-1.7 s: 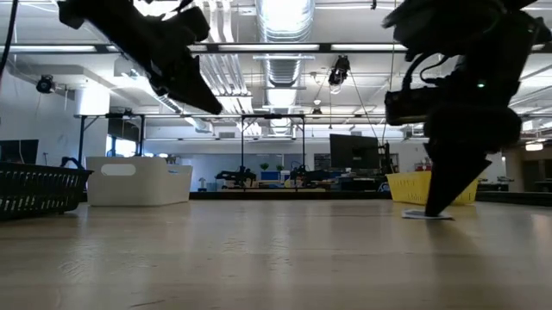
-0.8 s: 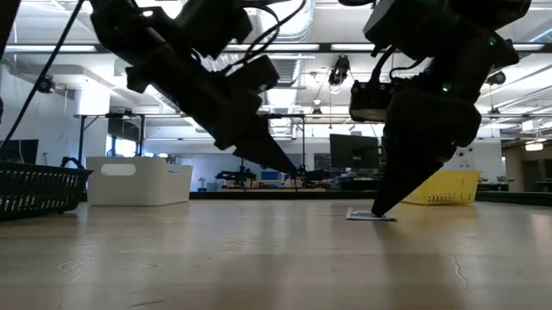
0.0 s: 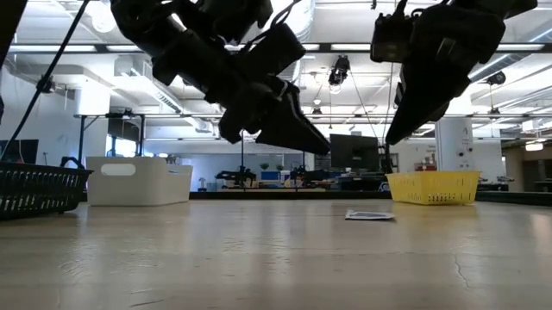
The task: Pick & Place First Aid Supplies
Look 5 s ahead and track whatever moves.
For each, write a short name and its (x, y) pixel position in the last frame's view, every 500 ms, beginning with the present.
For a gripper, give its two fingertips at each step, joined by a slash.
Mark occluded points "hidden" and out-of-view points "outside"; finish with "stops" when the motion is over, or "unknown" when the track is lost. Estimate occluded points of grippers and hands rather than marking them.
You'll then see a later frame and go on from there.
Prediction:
white first aid packet: (370, 215) (370, 215) (369, 215) (365, 212) (362, 212) (361, 212) (361, 211) (362, 209) (362, 200) (362, 186) (392, 146)
robot's left gripper: (325, 147)/(324, 150) (351, 154)/(351, 157) (368, 182)/(368, 182) (346, 209)/(346, 209) (337, 219)/(337, 219) (336, 221)/(336, 221) (336, 222)/(336, 222) (336, 223)/(336, 223) (337, 216)/(337, 216) (331, 180)/(331, 180) (320, 139)/(320, 139)
robot's right gripper: (390, 141)/(390, 142) (393, 155)/(392, 156) (395, 159)/(395, 160) (396, 160)/(396, 161) (427, 157)/(424, 157) (422, 157)/(414, 154) (404, 207)/(385, 194) (382, 214)/(370, 203) (374, 210)/(369, 206) (373, 191)/(373, 191) (401, 151)/(401, 151)

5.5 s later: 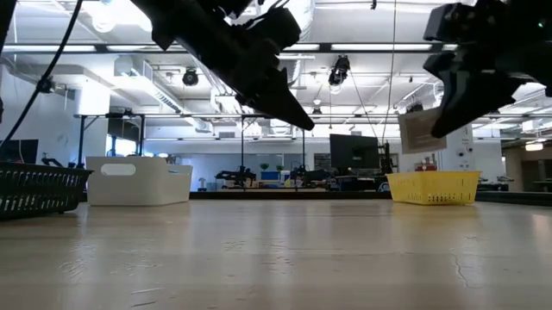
white first aid packet: (423, 130) (401, 137) (370, 125) (345, 112) (331, 104) (324, 114) (317, 123) (253, 107) (190, 91) hidden hidden
robot's left gripper: (309, 124)/(309, 124) (310, 121)/(310, 121) (316, 114)/(317, 111) (323, 104)/(323, 98) (325, 101)/(325, 94) (325, 99)/(325, 98) (312, 119)/(312, 119) (267, 121)/(267, 121) (194, 94)/(194, 94) (164, 109)/(164, 109) (140, 140)/(140, 140)
robot's right gripper: (434, 133)/(434, 133) (414, 145)/(414, 145) (380, 124)/(380, 124) (356, 126)/(356, 126) (340, 113)/(340, 113) (340, 114)/(340, 114) (350, 129)/(350, 130) (363, 144)/(363, 144) stops

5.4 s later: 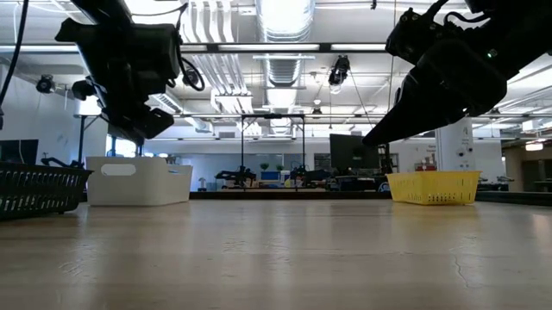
white first aid packet: hidden hidden hidden hidden hidden (524, 241) (419, 225) (371, 217) (361, 215) stops
robot's left gripper: (138, 140)/(141, 142) (150, 128)/(155, 132) (194, 110)/(199, 111) (213, 92)/(218, 92) (216, 89)/(220, 88) (218, 89)/(223, 88) (236, 113)/(240, 112) (288, 140)/(292, 140) (320, 165)/(323, 164) (328, 164)/(328, 164) (338, 149)/(338, 149)
robot's right gripper: (364, 144)/(364, 145) (393, 146)/(390, 149) outside outside outside outside (428, 228)/(428, 228) (380, 216)/(380, 216) (358, 203)/(358, 203) (357, 193)/(357, 193) (395, 168)/(394, 168)

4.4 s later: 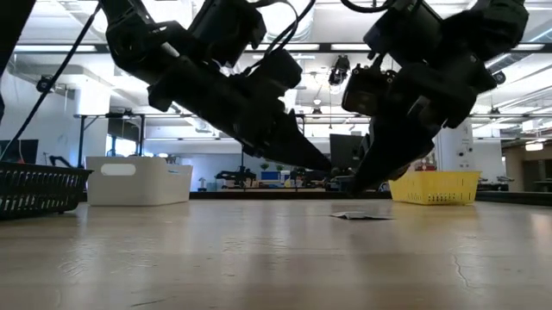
white first aid packet: (361, 215) (361, 215) (361, 215) (359, 215) (355, 215) (352, 214) (353, 214) (353, 214) (350, 212) (349, 209) (347, 206)
robot's left gripper: (327, 165)/(328, 165) (335, 154)/(335, 154) (354, 159)/(354, 159) (346, 199)/(346, 199) (334, 211)/(334, 211) (324, 222)/(324, 222) (323, 224)/(323, 224) (324, 224)/(324, 224) (324, 224)/(324, 224) (325, 223)/(325, 223) (332, 215)/(332, 215)
robot's right gripper: (350, 192)/(350, 192) (392, 175)/(392, 175) (413, 159)/(413, 159) (414, 162)/(414, 162) (429, 183)/(429, 183) (422, 190)/(411, 187) (397, 213)/(383, 202) (381, 219)/(371, 211) (373, 216)/(365, 207) (367, 209)/(362, 203) (361, 202)/(359, 200)

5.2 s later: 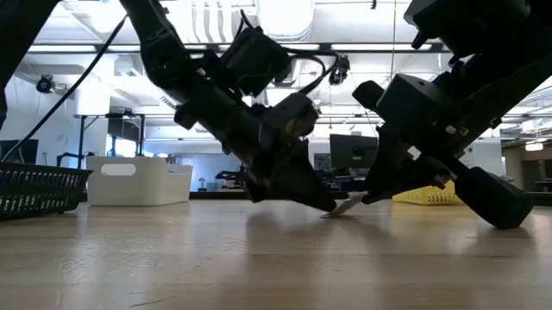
white first aid packet: (345, 205) (344, 198) (352, 157) (352, 128) (347, 105) (343, 97) (331, 90) (326, 84) (308, 104) (243, 113) (198, 127)
robot's left gripper: (331, 205)/(331, 205) (315, 169)/(315, 169) (304, 145)/(304, 145) (302, 133)/(302, 133) (298, 110)/(298, 110) (308, 96)/(305, 90) (318, 82)/(317, 75) (317, 84)/(317, 83) (309, 98)/(309, 98) (242, 113)/(242, 113) (178, 119)/(178, 119)
robot's right gripper: (362, 201)/(360, 199) (362, 195)/(361, 192) (370, 161)/(369, 159) (371, 116)/(371, 116) (368, 106)/(368, 106) (362, 98)/(362, 99) (345, 88)/(345, 89) (339, 82)/(339, 83) (343, 89)/(344, 92) (350, 97)/(350, 100) (350, 98)/(350, 100)

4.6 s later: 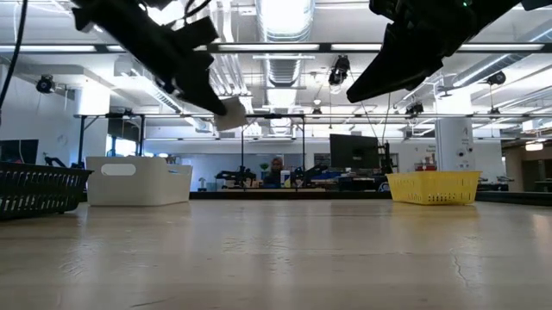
white first aid packet: (228, 114) (190, 130) (153, 146) hidden hidden hidden hidden hidden hidden hidden hidden
robot's left gripper: (229, 113)/(229, 113) (170, 123)/(170, 123) (151, 142)/(151, 142) (148, 141)/(152, 143) (157, 123)/(162, 125) (169, 107)/(172, 106) (183, 80)/(181, 75) (160, 72)/(155, 66) (146, 54)/(146, 53) (135, 50)/(135, 50) (131, 48)/(130, 48)
robot's right gripper: (350, 97)/(350, 100) (350, 98)/(350, 100) (350, 98)/(350, 100) (350, 98)/(350, 100) (351, 96)/(351, 97) (357, 59)/(357, 61) (361, 57)/(361, 57) (364, 59)/(365, 59) (389, 62)/(390, 63) (407, 64)/(408, 65) (417, 75)/(418, 76)

